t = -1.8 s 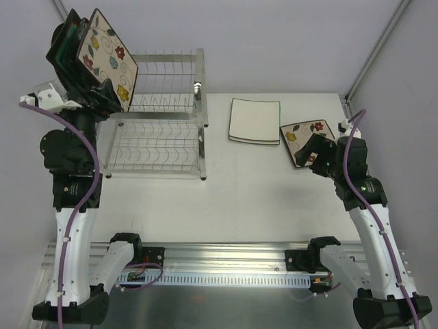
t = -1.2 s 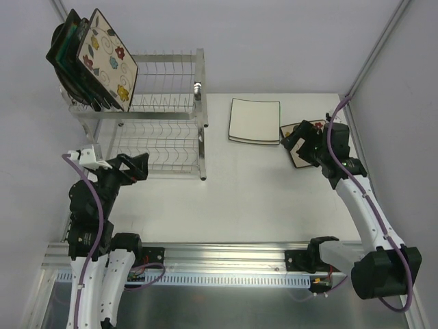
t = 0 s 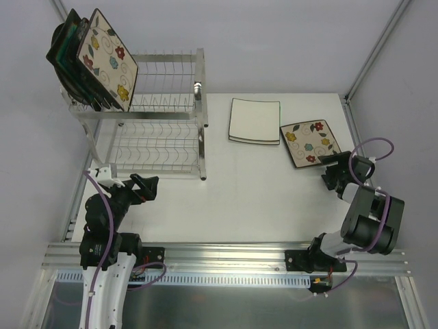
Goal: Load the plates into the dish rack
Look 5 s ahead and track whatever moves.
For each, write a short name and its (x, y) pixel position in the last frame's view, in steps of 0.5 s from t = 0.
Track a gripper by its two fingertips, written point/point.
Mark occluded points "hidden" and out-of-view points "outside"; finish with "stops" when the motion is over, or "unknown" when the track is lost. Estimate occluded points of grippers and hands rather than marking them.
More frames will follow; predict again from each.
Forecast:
square floral plate: (311, 143) (310, 142) (310, 140) (312, 139) (316, 141) (317, 140) (303, 137) (279, 139) (259, 149) (247, 163) (239, 170)
robot's left gripper: (135, 179)/(156, 176) (135, 179)/(157, 176) (137, 179)/(158, 177) (142, 180)/(162, 179) (146, 176)/(166, 176) (152, 173)/(169, 170) (162, 176)/(177, 172) (181, 182)/(197, 180) (188, 176)/(205, 173) (193, 172)/(210, 168) (207, 166)/(220, 162)
robot's right gripper: (320, 156)/(323, 174) (320, 149)/(321, 163) (319, 152)/(319, 158) (320, 155)/(320, 155) (326, 153)/(326, 153) (329, 153)/(329, 153) (325, 147)/(325, 147) (300, 146)/(300, 146) (286, 153)/(286, 153) (274, 164)/(275, 164) (268, 168)/(269, 168)

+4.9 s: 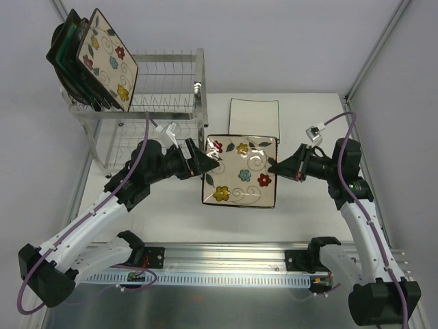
square floral plate: (240, 171) (238, 170) (237, 169) (237, 169) (234, 174) (231, 177) (240, 162) (249, 125) (236, 80) (207, 47) (166, 32)
robot's left gripper: (204, 167)/(218, 163) (215, 167)/(222, 164) (219, 167)/(221, 166) (217, 167)/(219, 167) (215, 171)/(216, 171) (212, 174)/(214, 174) (220, 159)/(221, 160) (230, 119)/(231, 121) (221, 75)/(224, 77) (187, 42)/(191, 43) (142, 28)/(146, 29)
robot's right gripper: (269, 169)/(269, 169) (267, 167)/(267, 167) (266, 164)/(266, 164) (267, 165)/(267, 165) (268, 166)/(270, 167) (269, 163)/(282, 165) (291, 162)/(309, 174) (289, 166)/(305, 180) (287, 165)/(302, 179) stops

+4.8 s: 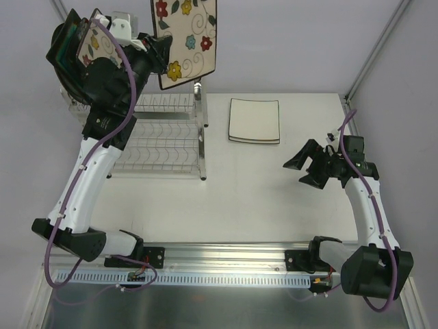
square floral plate: (185, 36) (147, 28) (133, 27) (112, 27) (114, 34) (123, 44) (125, 49) (126, 52) stops
robot's left gripper: (165, 32)/(169, 33) (127, 23)/(131, 24) (116, 27)/(121, 28) (97, 29)/(102, 28) (102, 35)/(107, 35) (109, 41)/(113, 40) (115, 50)/(119, 49) (113, 55)/(117, 55) (114, 57)/(119, 57) (117, 62)/(123, 62) (118, 64)/(127, 63)

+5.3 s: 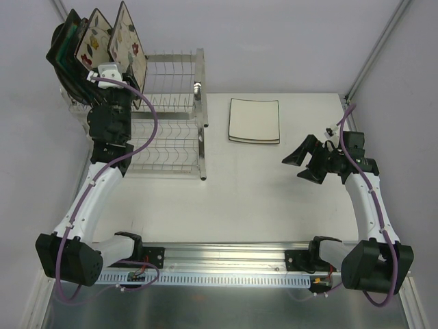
robot's left gripper: (117, 64)/(128, 64) (112, 64)/(121, 63) (109, 64)/(115, 64) (106, 67)/(114, 66) (97, 67)/(117, 64) (87, 73)/(120, 67) (90, 112)/(124, 108) (118, 160)/(145, 157) (131, 178)/(156, 176) (133, 182)/(157, 180) (131, 182)/(155, 180)
robot's right gripper: (284, 161)/(298, 174) (284, 161)/(298, 174) (284, 162)/(298, 174) (283, 162)/(298, 174) (283, 162)/(298, 174) (283, 162)/(298, 174) (282, 164)/(298, 175) (281, 160)/(297, 170) (284, 144)/(298, 157) (278, 135)/(287, 146) (274, 131)/(281, 138)

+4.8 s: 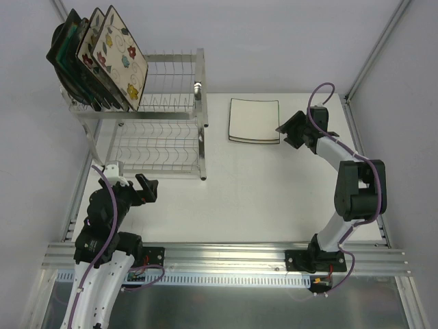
square white plate with black rim: (254, 119) (254, 119) (254, 119) (253, 119) (253, 119) (255, 121) (257, 127) (255, 128) stops
robot's right gripper: (277, 130)/(285, 139) (274, 132)/(280, 140) (275, 133)/(280, 140) (274, 133)/(279, 139) (277, 137)/(278, 138) (280, 136)/(280, 137) (280, 146)/(280, 147) (274, 150)/(275, 151) (270, 150)/(274, 157) (266, 143)/(275, 156) (264, 140)/(273, 152)

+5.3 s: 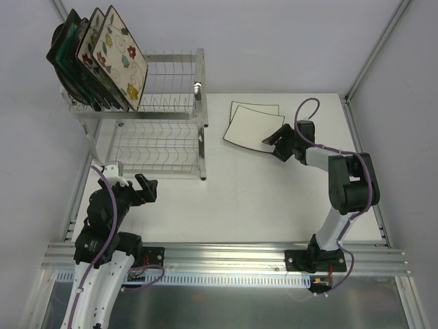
square white plate with black rim: (254, 129) (254, 129) (256, 130) (259, 134) (259, 135) (258, 133) (258, 132) (258, 132) (260, 133) (262, 130) (270, 119)
robot's left gripper: (132, 182)/(156, 180) (132, 182)/(156, 180) (132, 182)/(156, 180) (132, 182)/(156, 180) (132, 182)/(156, 180) (132, 182)/(156, 180) (132, 182)/(156, 180) (132, 182)/(156, 180) (132, 182)/(156, 180) (141, 180)/(163, 178) (156, 168)/(175, 167)
robot's right gripper: (264, 141)/(271, 151) (268, 145)/(271, 149) (272, 146)/(273, 148) (271, 152)/(273, 156) (269, 150)/(274, 158) (266, 146)/(270, 154) (266, 145)/(268, 148) (267, 144)/(269, 147) (269, 144)/(270, 145) (272, 139)/(273, 141) (282, 130)/(283, 131)

